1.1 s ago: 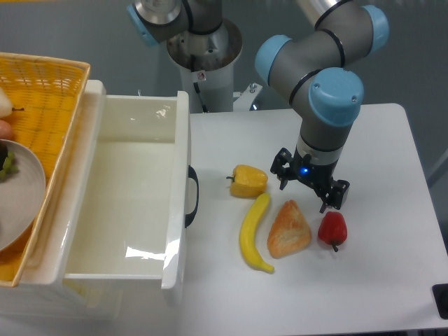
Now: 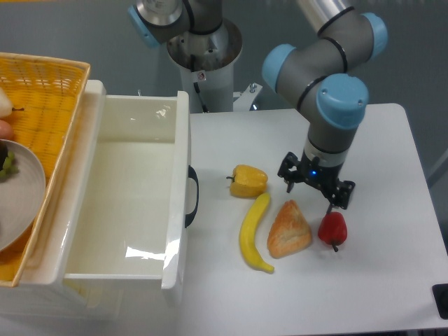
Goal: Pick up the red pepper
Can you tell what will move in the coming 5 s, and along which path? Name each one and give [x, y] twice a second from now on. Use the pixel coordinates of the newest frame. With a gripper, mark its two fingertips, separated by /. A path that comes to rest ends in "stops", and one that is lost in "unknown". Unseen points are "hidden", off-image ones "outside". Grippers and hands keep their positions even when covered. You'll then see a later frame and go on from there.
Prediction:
red pepper: [333, 229] [333, 229] [333, 229] [333, 229] [333, 229] [333, 229] [335, 230] [340, 231] [342, 223] [326, 210] [301, 196]
gripper: [323, 209]/[287, 190] [348, 222]/[311, 204] [356, 222]/[317, 212] [355, 226]/[317, 222] [356, 231]/[319, 227] [353, 232]/[316, 228] [346, 234]/[321, 231] [349, 235]/[333, 233] [349, 229]/[333, 223] [339, 217]/[322, 210] [309, 201]/[291, 194]

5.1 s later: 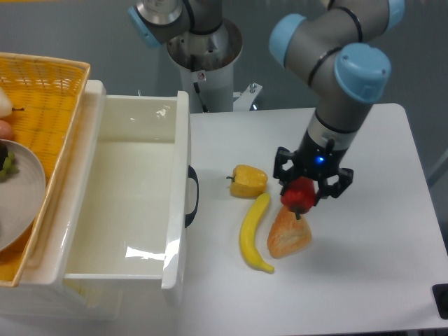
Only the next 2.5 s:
red pepper: [298, 195] [269, 188] [232, 183] [204, 182] [177, 182] [162, 181]
gripper: [305, 201]/[287, 195] [276, 197]/[256, 192] [242, 190]/[221, 184] [197, 189]/[175, 181] [174, 191]/[154, 181] [168, 191]/[149, 181]

